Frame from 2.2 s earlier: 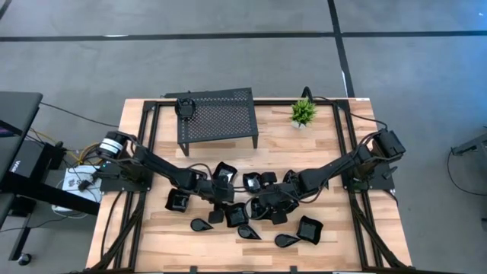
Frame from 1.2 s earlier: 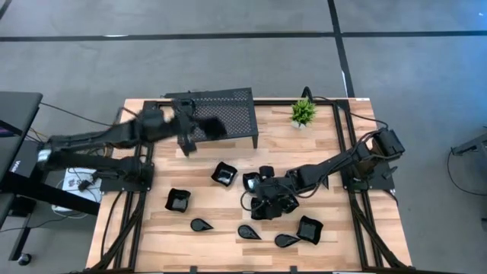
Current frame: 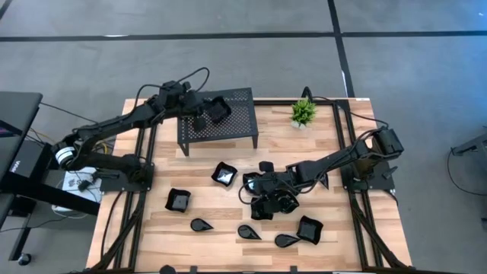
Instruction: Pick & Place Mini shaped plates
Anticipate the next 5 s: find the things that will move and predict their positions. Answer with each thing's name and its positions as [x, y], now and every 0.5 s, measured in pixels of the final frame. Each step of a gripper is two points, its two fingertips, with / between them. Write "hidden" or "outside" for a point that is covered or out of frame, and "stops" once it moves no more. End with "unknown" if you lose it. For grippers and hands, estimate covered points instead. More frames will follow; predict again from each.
black square mini bowl: [224, 174] [224, 174] [224, 174] [224, 173] [223, 173] [217, 145] [212, 109] [213, 98] [215, 101] [218, 104] [218, 105]
robot's left gripper: [210, 102]/[211, 105] [218, 114]/[219, 120] [216, 180]/[214, 186] [222, 183]/[221, 188] [222, 183]/[222, 183] [216, 165]/[216, 165] [214, 112]/[214, 112] [214, 110]/[214, 111] [213, 108]/[213, 110] [219, 113]/[219, 117] [224, 131]/[224, 135]
robot's right gripper: [253, 195]/[253, 189] [253, 195]/[252, 188] [250, 195]/[249, 188] [249, 189]/[248, 182] [248, 183]/[248, 177] stops

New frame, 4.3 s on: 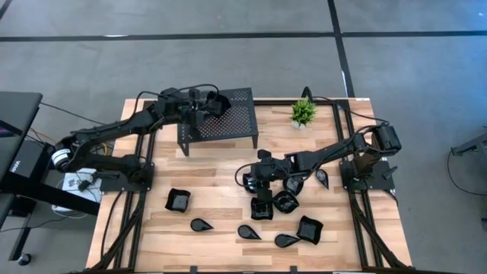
black square mini bowl: [178, 200] hidden hidden hidden [178, 200] [180, 192] [193, 151] [205, 111] [212, 102] [217, 100] [218, 99]
robot's left gripper: [216, 110]/[216, 114] [219, 112]/[219, 116] [217, 185]/[215, 189] [178, 209]/[177, 214] [177, 206]/[177, 211] [178, 210]/[177, 211] [196, 193]/[196, 193] [205, 120]/[205, 120] [212, 109]/[212, 109] [214, 106]/[213, 107] [217, 109]/[216, 111]
robot's right gripper: [248, 182]/[248, 176] [248, 182]/[248, 176] [248, 182]/[248, 176] [248, 181]/[248, 175] [245, 171]/[245, 165] [245, 170]/[246, 164] [245, 171]/[246, 165] [246, 183]/[246, 176] [247, 191]/[247, 185] stops

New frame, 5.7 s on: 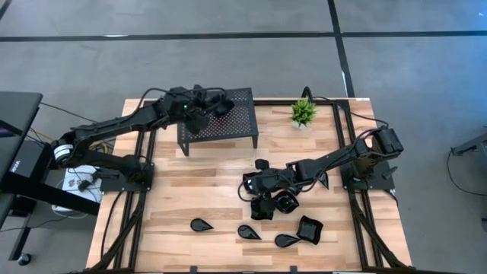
black square mini bowl: [262, 209] [262, 209] [262, 209] [262, 209] [263, 208] [253, 200] [242, 173] [233, 118] [224, 98] [220, 102] [221, 104]
robot's left gripper: [215, 105]/[214, 108] [217, 107]/[216, 114] [215, 163]/[214, 169] [219, 170]/[218, 176] [219, 169]/[218, 176] [219, 169]/[218, 176] [219, 169]/[218, 176] [207, 143]/[209, 150] stops
robot's right gripper: [248, 193]/[247, 187] [248, 193]/[247, 187] [257, 214]/[255, 206] [268, 224]/[266, 215] [266, 219]/[266, 219] [249, 212]/[249, 212] [236, 178]/[236, 178] [229, 110]/[229, 110] [214, 102]/[214, 102] stops

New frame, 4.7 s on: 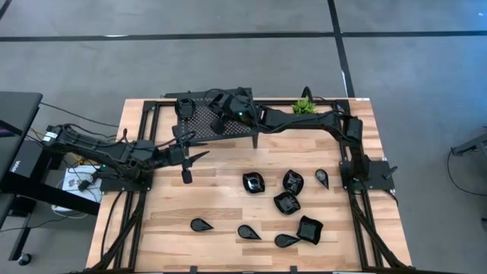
black square mini bowl: [310, 230] [310, 230] [310, 230] [310, 230] hidden [310, 229] [310, 228] [305, 226] [294, 222] [267, 184] [246, 143]
black teardrop mini plate: [286, 241] [286, 241] [286, 241] [286, 241] [286, 241] [286, 241] [286, 241] [285, 243] [281, 250] stops
robot's right gripper: [213, 105]/[215, 102] [222, 114]/[224, 110] [255, 162]/[257, 151] [276, 208]/[279, 199] [294, 239]/[298, 231] [311, 243]/[314, 234] [311, 241]/[313, 233] [311, 241]/[312, 237] [296, 244]/[296, 244] [268, 197]/[268, 197] [240, 142]/[240, 142]

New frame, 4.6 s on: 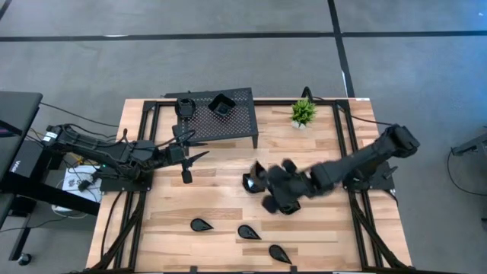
black square mini bowl: [260, 175] [243, 135] [225, 94] [227, 97] [225, 99] [224, 102] stops
robot's left gripper: [208, 145]/[209, 151] [208, 144]/[209, 151] [208, 144]/[209, 150] [208, 143]/[209, 150] [208, 143]/[209, 150] [208, 143]/[209, 150] [208, 143]/[209, 150] [207, 143]/[209, 149] [193, 140]/[195, 146] [194, 148]/[195, 154] [195, 149]/[196, 155]
robot's right gripper: [262, 183]/[262, 183] [237, 129]/[237, 129] [224, 107]/[225, 107] [226, 109]/[226, 109] [225, 109]/[226, 107] [221, 107]/[224, 104] [221, 108]/[223, 104] [228, 113]/[229, 108] [258, 142]/[259, 138] [268, 169]/[269, 164] [268, 188]/[269, 182]

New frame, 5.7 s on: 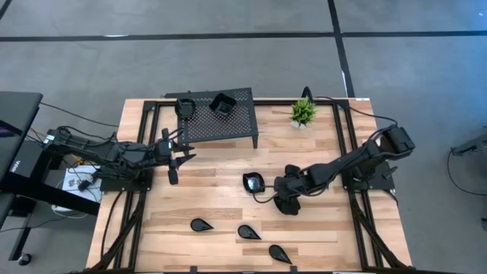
black leaf-shaped mini plate: [287, 203] [284, 201] [276, 202] [254, 180] [242, 151] [234, 153] [232, 153] [229, 150] [224, 144] [218, 139] [215, 135]
robot's left gripper: [195, 148]/[196, 154] [196, 148]/[197, 153] [196, 148]/[198, 154] [197, 148]/[198, 154] [205, 163]/[205, 169] [223, 154]/[225, 157] [222, 150]/[224, 153] [222, 148]/[222, 148] [223, 149]/[223, 149] [222, 148]/[222, 148] [185, 111]/[186, 111]
robot's right gripper: [280, 198]/[281, 190] [281, 196]/[281, 193] [276, 194]/[276, 194] [257, 170]/[257, 169] [249, 145]/[249, 145] [240, 147]/[240, 146] [238, 146]/[239, 146] [236, 145]/[236, 144] [233, 147]/[235, 143] [230, 146]/[232, 141] [238, 139]/[241, 134]

